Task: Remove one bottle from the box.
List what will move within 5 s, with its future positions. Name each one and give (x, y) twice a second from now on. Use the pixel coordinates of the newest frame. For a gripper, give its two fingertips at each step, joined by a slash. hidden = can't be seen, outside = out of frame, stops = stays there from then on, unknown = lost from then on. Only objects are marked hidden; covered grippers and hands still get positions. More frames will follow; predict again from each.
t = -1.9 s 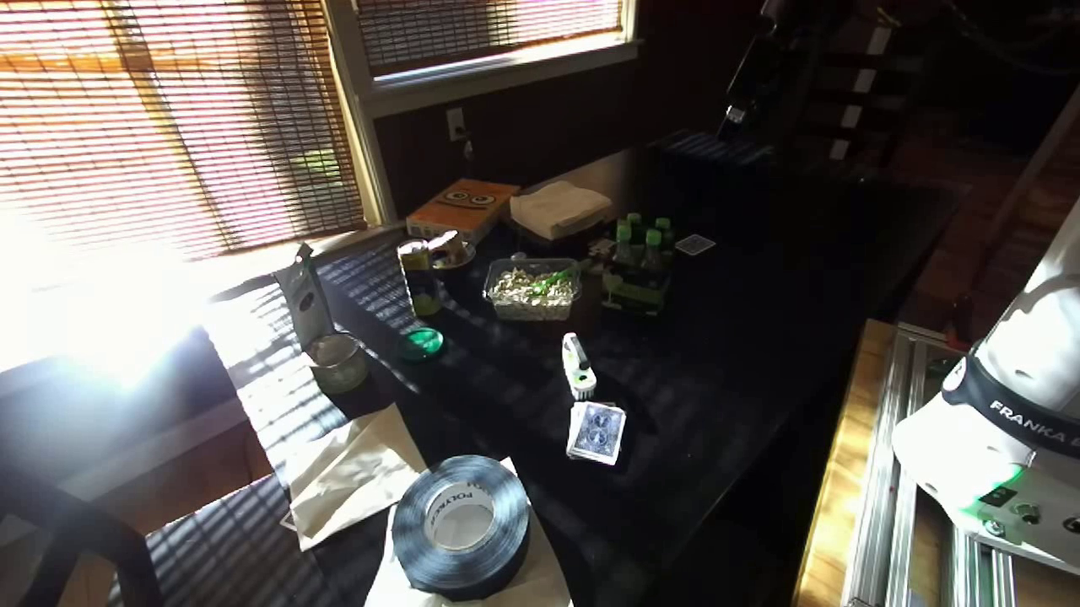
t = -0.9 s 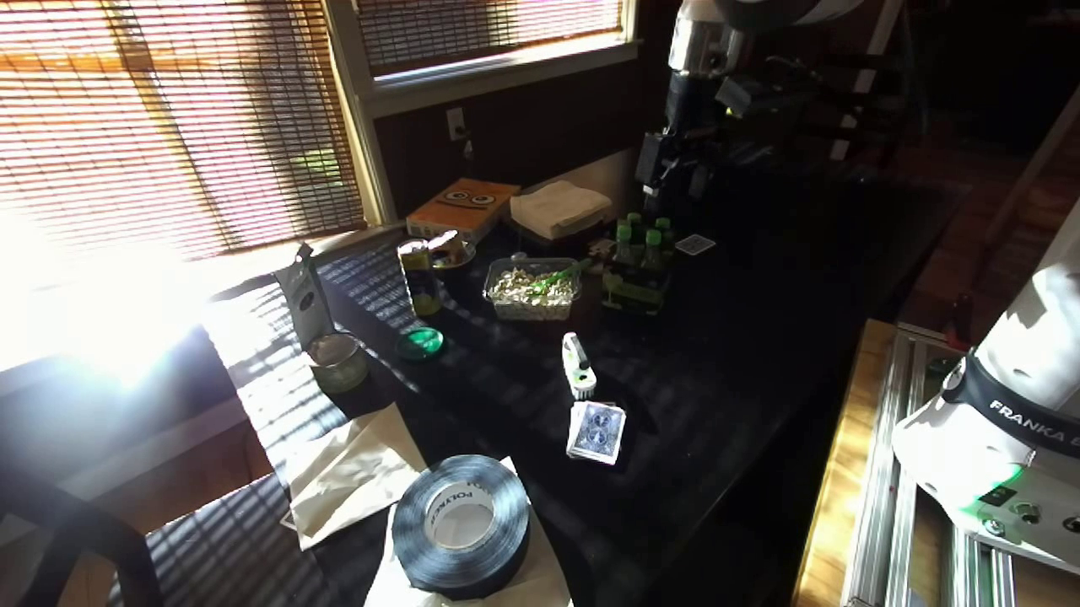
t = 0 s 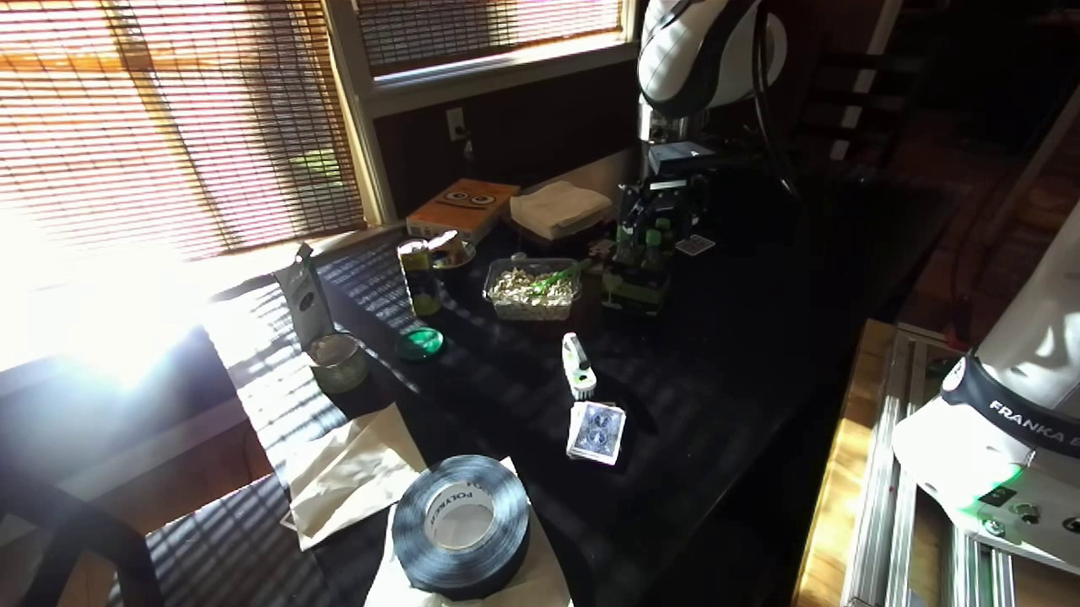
gripper: (683, 237)/(635, 245) (725, 229)/(671, 234) (720, 224)/(664, 220) (707, 231)/(653, 224) (679, 243)/(629, 235) (666, 257)/(625, 249) (671, 250)/(624, 237) (678, 244)/(631, 230) (678, 244)/(631, 230) (686, 250)/(637, 240) (677, 244)/(631, 231)

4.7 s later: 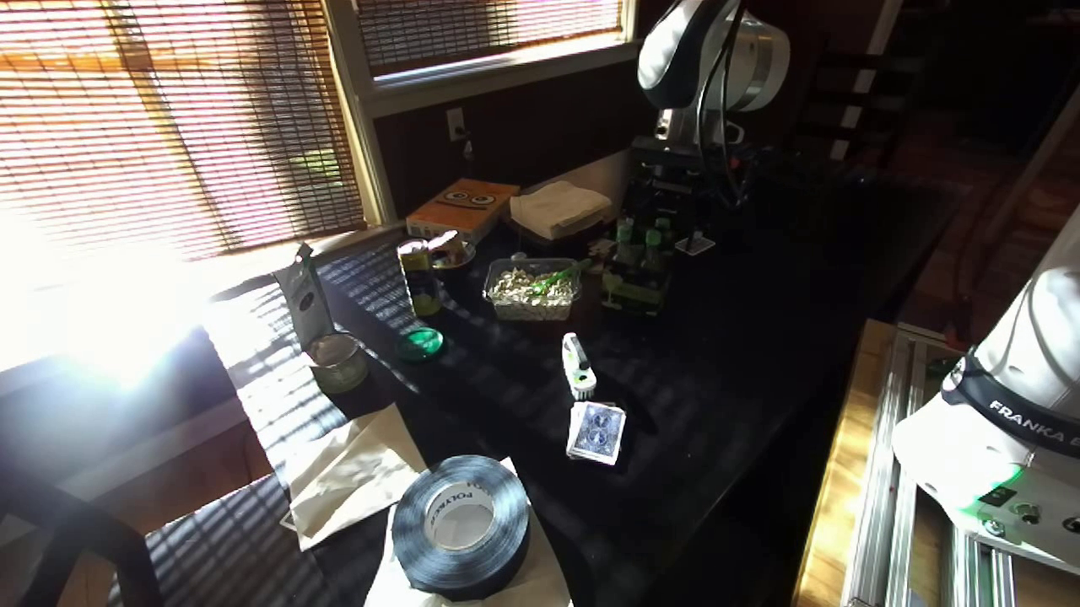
pale bottle with green cap: (629, 256) (629, 256) (629, 256) (629, 256) (630, 256) (633, 255) (633, 246) (596, 204) (570, 206) (564, 226) (505, 252)
green-capped bottle: (621, 268) (621, 268) (621, 268) (621, 268) (621, 268) (619, 266) (609, 261) stops
green-capped bottle: (658, 261) (658, 261) (658, 261) (658, 261) (658, 261) (655, 261) (650, 261) (629, 258) stops
gripper: (686, 248)/(636, 238) (677, 247)/(633, 234) (673, 248)/(648, 241) (667, 250)/(646, 244) (671, 253)/(639, 244) (662, 253)/(647, 249) (643, 233)/(628, 229) (609, 173)/(594, 170) (582, 176)/(566, 174) (573, 196)/(556, 196) (529, 213)/(512, 213)

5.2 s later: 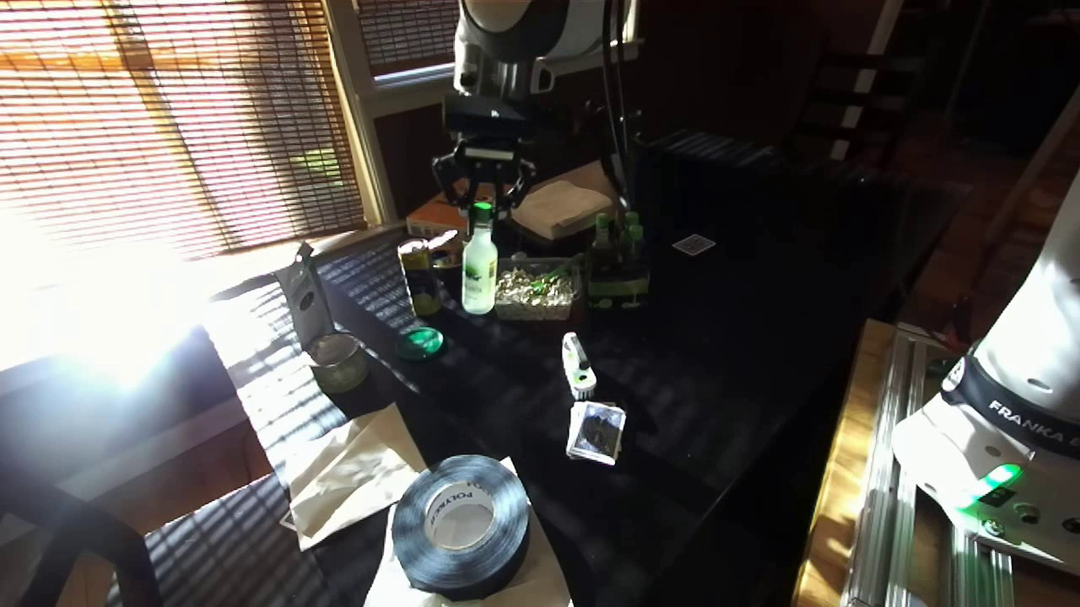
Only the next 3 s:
pale bottle with green cap: (479, 263) (454, 303) (451, 298) (450, 290) (448, 283) (442, 284) (435, 288)
gripper: (491, 232)/(473, 231) (460, 274)/(442, 277) (456, 268)/(440, 271) (457, 269)/(441, 272) (454, 256)/(439, 260) (443, 262)/(429, 266) (438, 262)/(423, 265)

